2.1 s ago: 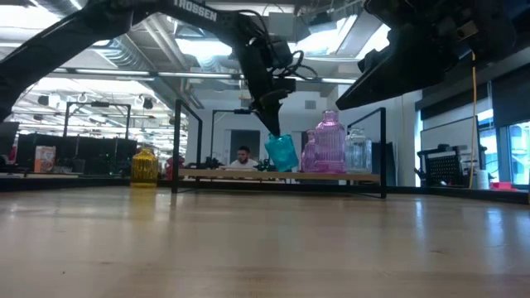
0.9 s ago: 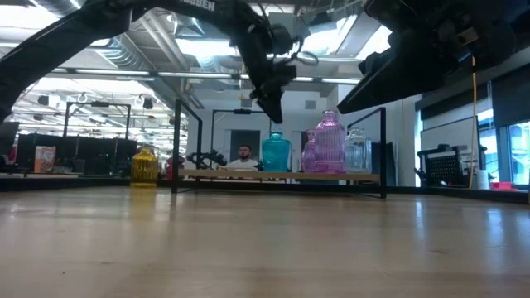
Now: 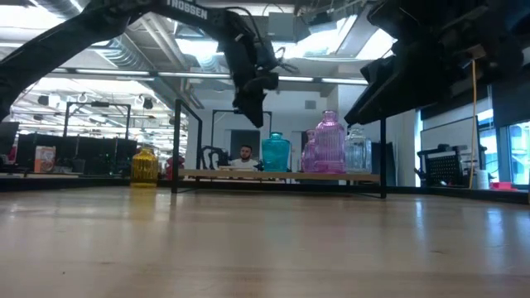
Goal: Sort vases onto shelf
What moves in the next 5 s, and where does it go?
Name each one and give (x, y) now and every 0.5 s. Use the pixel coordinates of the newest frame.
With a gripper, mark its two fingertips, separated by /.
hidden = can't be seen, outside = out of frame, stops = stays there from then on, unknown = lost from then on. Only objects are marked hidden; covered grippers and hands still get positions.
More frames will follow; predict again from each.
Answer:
robot's left gripper: (261, 126)/(263, 125) (260, 153)/(262, 153) (271, 150)/(273, 150) (275, 77)/(277, 76) (252, 16)/(252, 12) outside outside outside outside stops
robot's right gripper: (357, 121)/(348, 122) (352, 120)/(345, 120) (352, 120)/(345, 120) (352, 120)/(344, 120) (352, 117)/(344, 118) (391, 7)/(375, 25) outside outside outside outside outside

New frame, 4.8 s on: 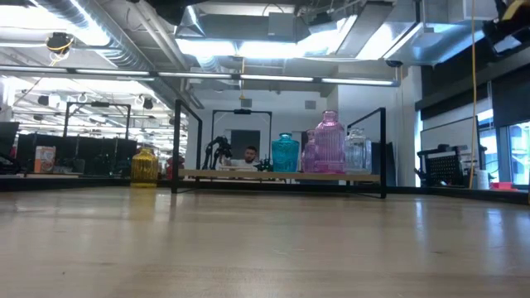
textured teal glass vase: hidden hidden hidden hidden hidden hidden (489, 137) (372, 102) (297, 89) (290, 113) (291, 134)
robot's left gripper: outside outside outside outside outside outside outside outside outside (200, 18)/(191, 11) (212, 36)/(205, 32)
robot's right gripper: outside outside outside outside outside outside (504, 94)/(503, 94) (377, 58)/(377, 59) (297, 54)/(297, 54) (297, 91)/(297, 91) (293, 115)/(293, 115)

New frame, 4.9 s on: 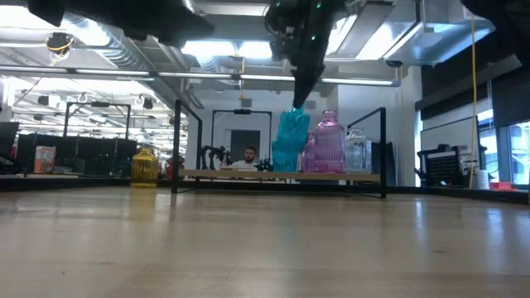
textured teal glass vase: (291, 131) (289, 145) (289, 148) stops
robot's left gripper: (212, 28)/(204, 24) (211, 40)/(204, 36) (211, 40)/(204, 36) (211, 40)/(204, 35) (211, 40)/(204, 35) (207, 35)/(199, 30) (207, 35)/(197, 30) (206, 37)/(197, 32) (173, 64)/(159, 57) (137, 100)/(118, 92) (151, 71)/(132, 60)
robot's right gripper: (296, 107)/(296, 107) (292, 125)/(292, 125) (290, 126)/(290, 126) (291, 128)/(291, 128) (290, 129)/(291, 127) (287, 127)/(289, 125) (288, 111)/(290, 109) (311, 43)/(310, 49) outside/(379, 4) outside outside

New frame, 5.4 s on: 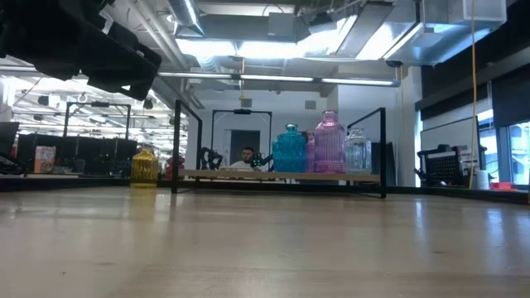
tall teal glass vase: hidden hidden hidden hidden hidden (308, 124) (298, 106) (285, 89) (293, 117) (296, 140) (297, 141)
robot's left gripper: (151, 71)/(132, 61) (147, 76)/(127, 66) (146, 75)/(126, 65) (147, 75)/(128, 66) (147, 75)/(128, 66) (147, 75)/(128, 65) (187, 65)/(174, 56) (229, 75)/(224, 68) (233, 82)/(228, 79) stops
robot's right gripper: outside outside outside outside (507, 57)/(505, 57) (351, 83)/(350, 83) (299, 73)/(298, 73) (298, 62)/(297, 62) (297, 94)/(296, 94) (298, 117)/(297, 117) (299, 119)/(298, 119)

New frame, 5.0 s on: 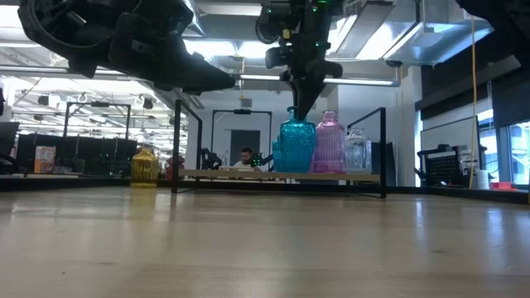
robot's left gripper: (233, 82)/(228, 79) (233, 82)/(228, 79) (233, 82)/(228, 79) (233, 82)/(228, 79) (233, 82)/(228, 79) (234, 83)/(229, 80) (234, 85)/(229, 80) (218, 88)/(212, 81) (173, 75)/(171, 72) (140, 89)/(141, 88) (134, 108)/(138, 110)
robot's right gripper: (299, 119)/(298, 119) (297, 120)/(296, 120) (296, 120)/(295, 120) (296, 120)/(294, 120) (298, 116)/(295, 115) (319, 76)/(316, 80) (337, 53)/(332, 60) (352, 42)/(345, 46) (384, 101)/(378, 103) (363, 121)/(357, 125) (345, 130)/(340, 133)

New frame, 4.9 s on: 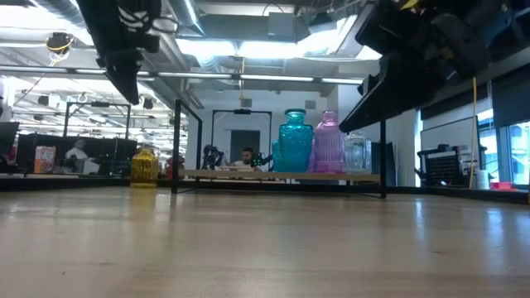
yellow ribbed glass vase: (144, 167) (144, 167) (144, 167) (144, 167) (143, 167) (141, 167) (138, 167) (136, 167) (146, 139) (166, 126) (193, 123)
robot's left gripper: (134, 103)/(137, 104) (137, 134)/(140, 137) (142, 140)/(146, 143) (149, 138)/(155, 138) (147, 144)/(153, 145) (142, 156)/(148, 157) (141, 154)/(142, 154) (138, 153)/(139, 153) (142, 129)/(143, 129) (167, 92)/(168, 92) (201, 77)/(201, 78)
robot's right gripper: (347, 126)/(342, 129) (345, 135)/(339, 138) stops

